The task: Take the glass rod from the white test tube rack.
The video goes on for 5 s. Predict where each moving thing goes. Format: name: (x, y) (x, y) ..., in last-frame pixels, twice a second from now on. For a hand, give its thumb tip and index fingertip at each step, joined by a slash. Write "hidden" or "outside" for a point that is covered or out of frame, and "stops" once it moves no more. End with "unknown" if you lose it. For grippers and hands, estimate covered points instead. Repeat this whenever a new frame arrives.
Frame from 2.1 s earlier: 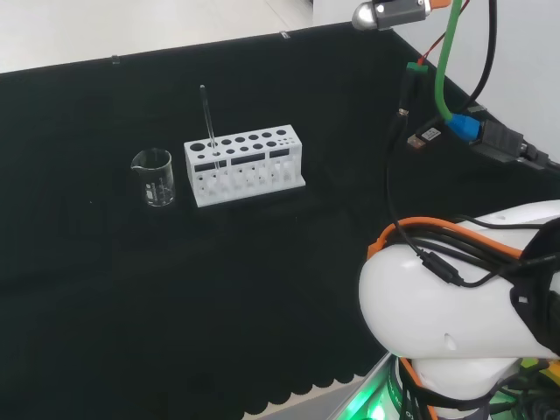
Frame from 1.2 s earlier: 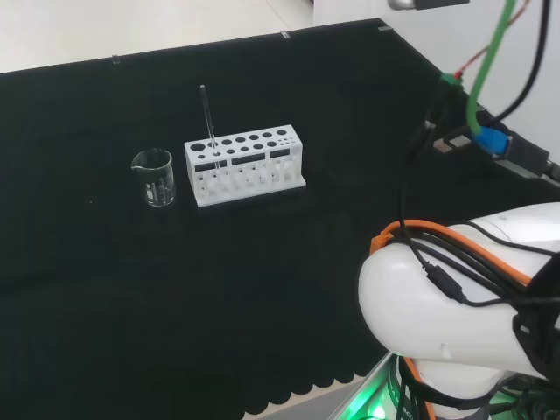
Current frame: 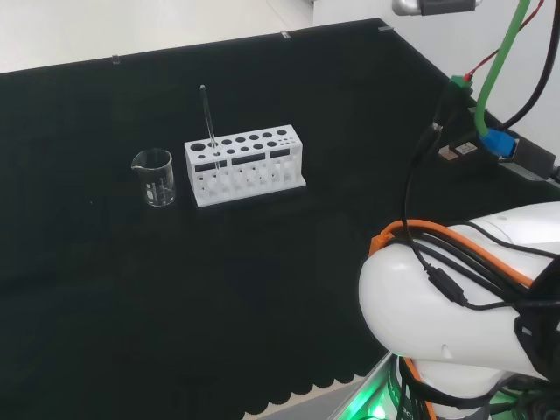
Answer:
black and white robot hand: outside (290, 7)/(288, 0) (270, 20)/(268, 0) (249, 35)/(246, 0) (233, 46)/(229, 2) (224, 57)/(221, 8) (215, 69)/(212, 14) (207, 76)/(206, 22) (200, 79)/(200, 32) (193, 83)/(194, 41) (187, 90)/(187, 55)

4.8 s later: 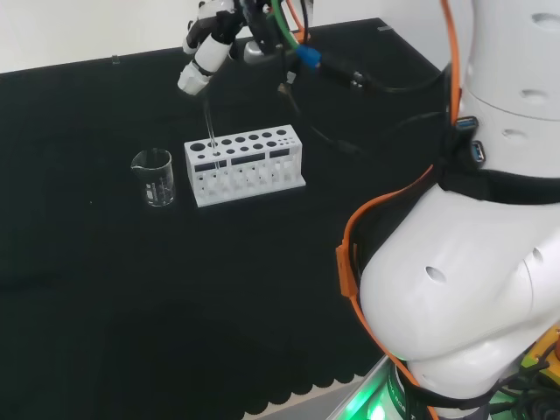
black and white robot hand: (188, 86)/(188, 48) (185, 95)/(186, 66) (189, 102)/(191, 74) (194, 105)/(194, 79) (199, 108)/(197, 83) (200, 109)/(196, 84) (204, 109)/(197, 88) (209, 108)/(200, 93) (207, 105)/(198, 92) (206, 102)/(197, 89) (205, 94)/(196, 80)

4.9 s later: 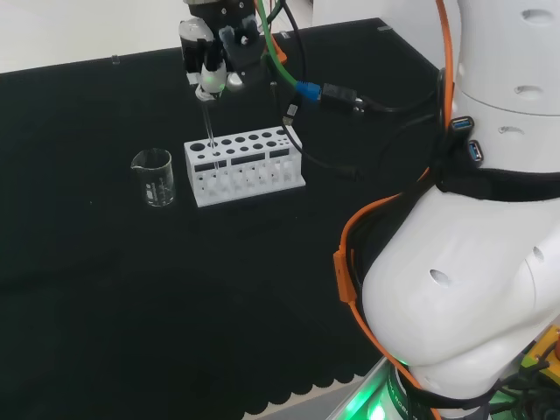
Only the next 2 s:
clear glass rod: (210, 130) (211, 123) (211, 115) (207, 106) (203, 97)
black and white robot hand: (205, 95)/(195, 82) (208, 87)/(198, 73) (209, 78)/(199, 63) (206, 68)/(196, 53) (203, 57)/(193, 42)

